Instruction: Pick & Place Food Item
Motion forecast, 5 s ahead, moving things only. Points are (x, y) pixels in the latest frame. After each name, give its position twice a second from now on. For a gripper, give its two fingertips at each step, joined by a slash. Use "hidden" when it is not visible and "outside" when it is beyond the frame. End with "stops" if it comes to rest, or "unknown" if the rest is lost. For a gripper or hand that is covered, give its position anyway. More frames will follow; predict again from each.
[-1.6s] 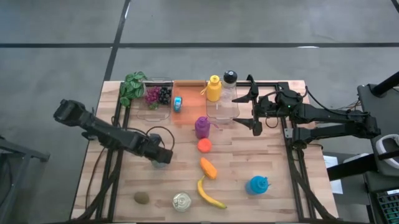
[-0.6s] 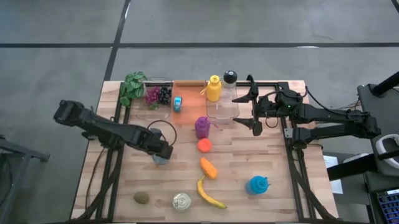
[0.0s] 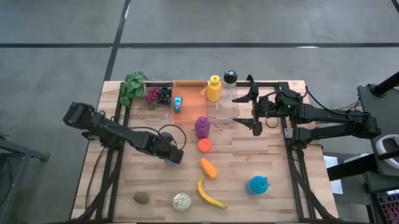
dark blue tin can: (171, 158) (175, 157) (178, 157) stops
robot's left gripper: (171, 154)/(174, 155) (181, 150)/(184, 152) (177, 148)/(180, 150) (174, 147)/(175, 148) (174, 148)/(174, 148) stops

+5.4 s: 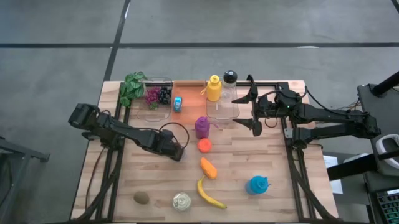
dark blue tin can: (177, 152) (174, 151) (172, 150) (172, 149) (171, 148) (174, 146) stops
robot's left gripper: (169, 150)/(169, 150) (168, 149)/(168, 149) (168, 150)/(168, 150) (169, 154)/(169, 154) (169, 153)/(169, 153) (171, 151)/(171, 151) (172, 150)/(172, 150) (172, 147)/(173, 151) (173, 142)/(173, 149) (173, 136)/(173, 146) (173, 139)/(171, 149)

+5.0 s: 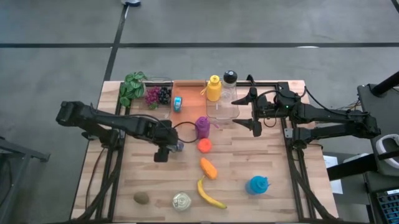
dark blue tin can: (176, 146) (175, 146) (175, 146) (176, 145) (177, 140) (178, 116) (183, 102) (185, 99) (186, 102) stops
robot's left gripper: (173, 139)/(171, 149) (174, 137)/(172, 148) (174, 138)/(172, 148) (174, 141)/(173, 146) (175, 138)/(175, 144) (174, 116)/(178, 120) (180, 99)/(185, 100) (187, 95)/(192, 96) (182, 98)/(187, 100) (182, 101)/(187, 103) (183, 102)/(188, 103)

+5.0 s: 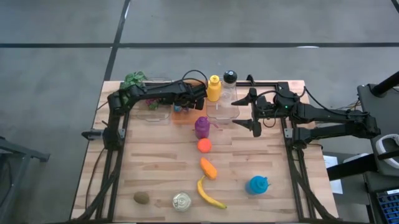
robot's left gripper: (183, 102)/(188, 103) (182, 104)/(189, 105) (182, 103)/(191, 105) (184, 95)/(194, 99) (182, 90)/(191, 94) (187, 114)/(194, 122) (187, 136)/(194, 147) (186, 140)/(192, 151) (183, 137)/(189, 149) (181, 136)/(186, 148) (180, 135)/(186, 147)
robot's right gripper: (232, 120)/(231, 104) (232, 120)/(231, 104) (232, 120)/(231, 104) (232, 120)/(231, 104) (232, 120)/(231, 104) (232, 120)/(231, 104) (232, 120)/(231, 104) (232, 120)/(231, 105) (233, 123)/(232, 108) (250, 144)/(245, 128) (264, 174)/(256, 157)

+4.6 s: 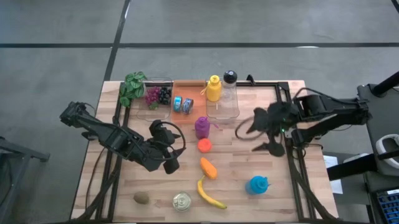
blue squeeze bottle: (257, 185) (257, 185) (257, 185) (257, 185) (257, 185) (257, 185) (257, 185) (257, 185) (256, 183) (251, 160) (243, 118)
robot's right gripper: (252, 150)/(247, 134) (265, 177)/(257, 160) (269, 188)/(261, 171) (267, 189)/(260, 179) (265, 189)/(259, 182) (266, 187)/(261, 181) (265, 185)/(261, 181) (264, 184)/(262, 182) (264, 184)/(262, 182) (264, 157)/(262, 154) (252, 110)/(252, 108)

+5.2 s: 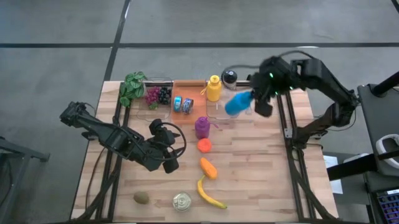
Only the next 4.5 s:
blue squeeze bottle: (239, 103) (233, 99) (231, 100) (230, 101) stops
robot's left gripper: (180, 135)/(185, 147) (181, 135)/(186, 147) (181, 135)/(186, 147) (181, 135)/(186, 147) (181, 135)/(186, 147) (181, 135)/(186, 147) (181, 135)/(186, 147) (182, 132)/(187, 144) (193, 124)/(199, 134) (198, 114)/(203, 123)
robot's right gripper: (249, 98)/(250, 96) (237, 91)/(238, 89) (233, 93)/(233, 91) (234, 95)/(234, 93) (234, 96)/(234, 92) (235, 94)/(236, 89) (241, 97)/(241, 93) (245, 122)/(244, 120) (248, 123)/(248, 121) (248, 123)/(247, 121)

